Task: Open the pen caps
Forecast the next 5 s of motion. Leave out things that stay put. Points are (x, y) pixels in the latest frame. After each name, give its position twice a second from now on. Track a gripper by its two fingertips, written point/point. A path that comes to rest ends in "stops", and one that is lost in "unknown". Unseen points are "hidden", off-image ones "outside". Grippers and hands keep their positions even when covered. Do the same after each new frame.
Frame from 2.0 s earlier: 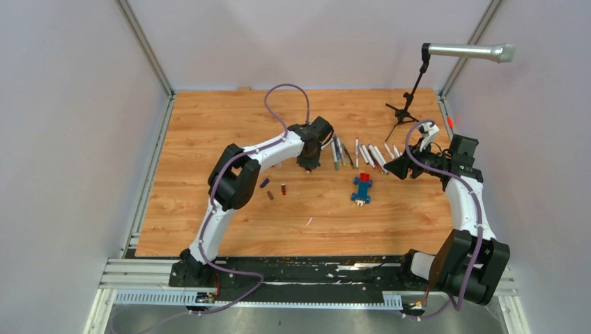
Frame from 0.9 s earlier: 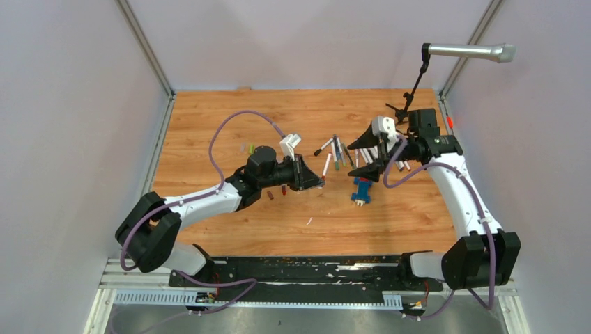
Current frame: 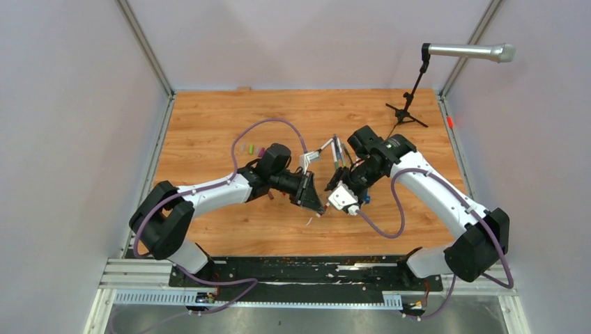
red pen cap: (322, 210) (320, 214) (331, 209) (334, 183) (336, 173) (334, 170) (331, 166) (280, 122) (281, 165) (289, 197) (292, 194)
white pen body with red tip: (331, 198) hidden (350, 206) (346, 189) (345, 183) (342, 181) (338, 177) (339, 188) (355, 183) stops
robot's left gripper: (324, 212)/(324, 212) (323, 215)/(324, 215) (312, 193)/(320, 203) (307, 166)/(314, 166) (325, 164)/(334, 160) (336, 167)/(341, 165) (331, 158)/(331, 158) (269, 107)/(269, 107) (281, 158)/(281, 158) (294, 194)/(294, 194) (294, 191)/(295, 191)
robot's right gripper: (336, 204)/(326, 193) (333, 206)/(330, 204) (343, 211)/(342, 210) (339, 193)/(339, 192) (337, 188)/(337, 187) (335, 188)/(335, 187) (332, 183)/(332, 182) (332, 195)/(332, 194) (350, 185)/(351, 184) stops

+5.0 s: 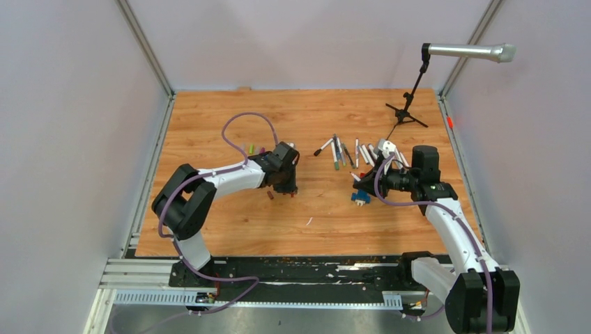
white pen body with red tip: (359, 181) (359, 181) (361, 180) (363, 178) (392, 161) (405, 161) (407, 161) (408, 161) (408, 161) hidden hidden
robot's left gripper: (294, 192)/(295, 191) (293, 190)/(296, 190) (292, 189)/(297, 189) (291, 187)/(298, 187) (285, 170)/(300, 171) (259, 178)/(281, 180) (262, 184)/(283, 186) (264, 184)/(285, 186) (273, 183)/(293, 186) (292, 162)/(312, 165) (305, 150)/(321, 157)
robot's right gripper: (353, 184)/(354, 183) (353, 185)/(354, 184) (355, 184)/(356, 183) (358, 182)/(358, 181) (377, 173)/(378, 172) (409, 157)/(410, 157) (411, 155)/(413, 155) (409, 161)/(413, 160) (409, 159)/(414, 159) (397, 160)/(403, 157) (389, 168)/(397, 164)

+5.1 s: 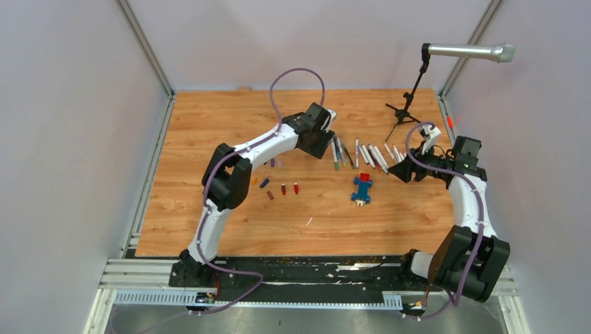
black pen cap: hidden hidden hidden (317, 152) hidden (317, 178) (322, 181) (328, 181) (331, 180) (333, 176) (333, 185)
white pen body with black tip: hidden hidden hidden hidden hidden (322, 163) (324, 164) (329, 163) (332, 160) (333, 157) (337, 146)
robot's left gripper: (309, 150)/(321, 156) (314, 150)/(322, 154) (316, 151)/(321, 154) (318, 152)/(318, 152) (309, 155)/(309, 155) (316, 182)/(316, 182) (321, 179)/(321, 179) (332, 181)/(332, 181) (334, 182)/(339, 184) (339, 184)/(339, 184) (343, 195)/(343, 195)
robot's right gripper: (389, 169)/(396, 164) (388, 168)/(396, 164) (388, 168)/(396, 164) (388, 168)/(396, 164) (384, 170)/(391, 164) (352, 175)/(352, 162) (335, 174)/(336, 168) (329, 172)/(330, 169) (329, 169)/(330, 169) (329, 170)/(329, 170) (332, 126)/(333, 126)

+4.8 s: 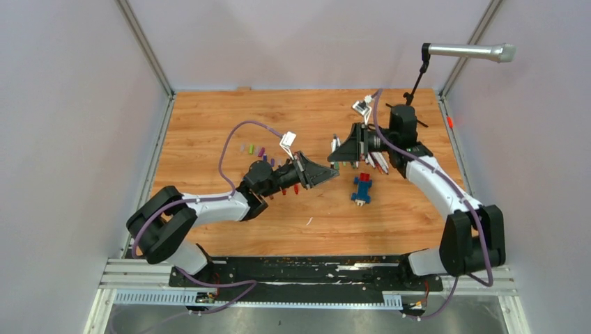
black pen cap: (332, 171) (334, 212) (331, 213) (313, 204) hidden hidden hidden hidden (306, 190) stops
white pen body with black tip: (333, 153) (345, 133) (373, 151) (389, 182) (390, 191) stops
robot's left gripper: (339, 175)/(339, 175) (339, 236)/(339, 236) (334, 218)/(334, 218) (310, 205)/(310, 205) (306, 197)/(306, 197) (307, 196)/(307, 196) (308, 191)/(309, 191) (301, 191)/(309, 194) (306, 175)/(321, 181) (323, 152)/(339, 153) (325, 157)/(341, 157)
robot's right gripper: (329, 156)/(329, 156) (341, 109)/(342, 109) (369, 155)/(369, 155) (386, 187)/(387, 187) (387, 197)/(390, 196) (386, 197)/(390, 196) (391, 190)/(395, 189) (390, 188)/(395, 187) (390, 184)/(395, 182) stops

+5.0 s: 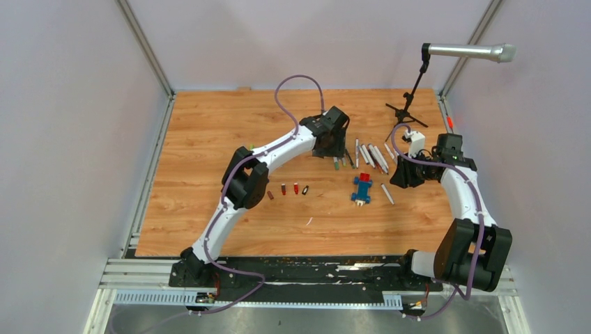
green pen cap: (336, 166) (336, 166) (329, 165) (317, 165) (309, 165) (308, 168) (325, 177) (336, 185) (338, 187) stops
white pen body with green tip: (334, 153) hidden hidden hidden hidden (316, 152) (330, 159) (340, 165) (342, 167) (343, 168) (344, 154)
robot's left gripper: (325, 157)/(341, 157) (326, 161)/(338, 162) (326, 161)/(333, 162) (320, 162)/(321, 162) (302, 168)/(302, 168) (309, 167)/(309, 167) (328, 174)/(328, 174) (338, 181)/(338, 181) (339, 184)/(341, 185) (343, 190)/(348, 192) (349, 189)/(349, 189)
robot's right gripper: (390, 181)/(395, 179) (390, 181)/(395, 179) (390, 181)/(395, 179) (390, 181)/(395, 179) (384, 178)/(390, 175) (358, 181)/(364, 163) (340, 174)/(342, 165) (336, 172)/(338, 167) stops

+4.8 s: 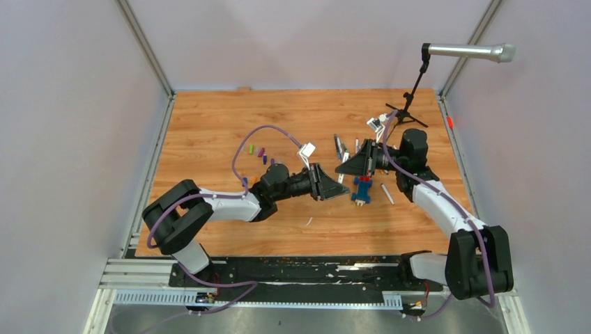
white pen body with green tip: (343, 169) (346, 127) (358, 110) (389, 161) (401, 190) (399, 194) stops
robot's left gripper: (347, 189)/(349, 190) (346, 171)/(346, 171) (335, 224)/(335, 224) (299, 187)/(299, 187) (288, 195)/(288, 195) (292, 199)/(292, 199) (303, 195)/(303, 195) (316, 193)/(316, 193) stops
robot's right gripper: (335, 169)/(335, 168) (330, 146)/(330, 146) (342, 114)/(343, 113) (389, 164)/(391, 164) (396, 187)/(398, 186) (394, 194)/(398, 193) (394, 193)/(398, 192) (399, 182)/(404, 180) stops

